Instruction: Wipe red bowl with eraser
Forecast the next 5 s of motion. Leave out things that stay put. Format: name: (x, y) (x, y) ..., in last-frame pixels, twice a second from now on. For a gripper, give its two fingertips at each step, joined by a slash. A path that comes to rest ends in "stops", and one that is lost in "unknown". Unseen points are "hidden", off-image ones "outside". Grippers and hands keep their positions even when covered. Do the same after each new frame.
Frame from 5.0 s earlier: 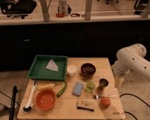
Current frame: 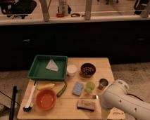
wooden eraser with black felt: (86, 106) (86, 106) (86, 106) (86, 106) (86, 106) (86, 106) (86, 106) (86, 105) (85, 105) (84, 105) (83, 105)
robot's right gripper: (104, 117)/(99, 96) (101, 118)/(95, 97) (97, 118)/(92, 98) (94, 119)/(89, 98) (93, 119)/(87, 98) (91, 118)/(86, 98) (89, 117)/(85, 98) (89, 116)/(84, 97) (89, 115)/(85, 98) (86, 109)/(85, 103) (83, 105)/(83, 104)

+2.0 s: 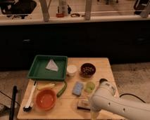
wooden eraser with black felt: (86, 106) (86, 106) (86, 106) (86, 105) (85, 105) (84, 105) (83, 105) (79, 105) (75, 105) (70, 105) (66, 105)
robot's right gripper: (93, 119)/(87, 98) (91, 118)/(86, 98) (89, 117)/(85, 98) (89, 116)/(84, 97) (89, 115)/(85, 98) (86, 109)/(85, 103) (83, 105)/(83, 104) (79, 104)/(79, 102) (78, 103)/(78, 101) (75, 102)/(75, 101) (71, 101)/(71, 100)

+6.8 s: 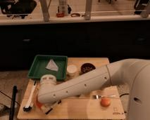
wooden eraser with black felt: (51, 106) (47, 106) (45, 104) (47, 103) (50, 101) (49, 97) (48, 93) (44, 97) (41, 102) (45, 102) (47, 96)
robot's right gripper: (51, 104)/(50, 103) (46, 105)/(45, 104) (44, 104)/(43, 103) (44, 101)/(44, 100) (49, 100)/(49, 99) (50, 97)/(50, 97) (48, 92)/(47, 92) (41, 93)/(40, 93) (40, 101)/(40, 100) (44, 101)/(43, 101) (46, 95)/(46, 95)

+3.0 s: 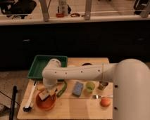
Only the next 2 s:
wooden eraser with black felt: (48, 93) (44, 97) (41, 102) (45, 102) (47, 96)
robot's right gripper: (48, 92)/(47, 92) (41, 93)/(40, 93) (40, 101)/(40, 100) (44, 101)/(43, 101) (46, 95)/(46, 95)

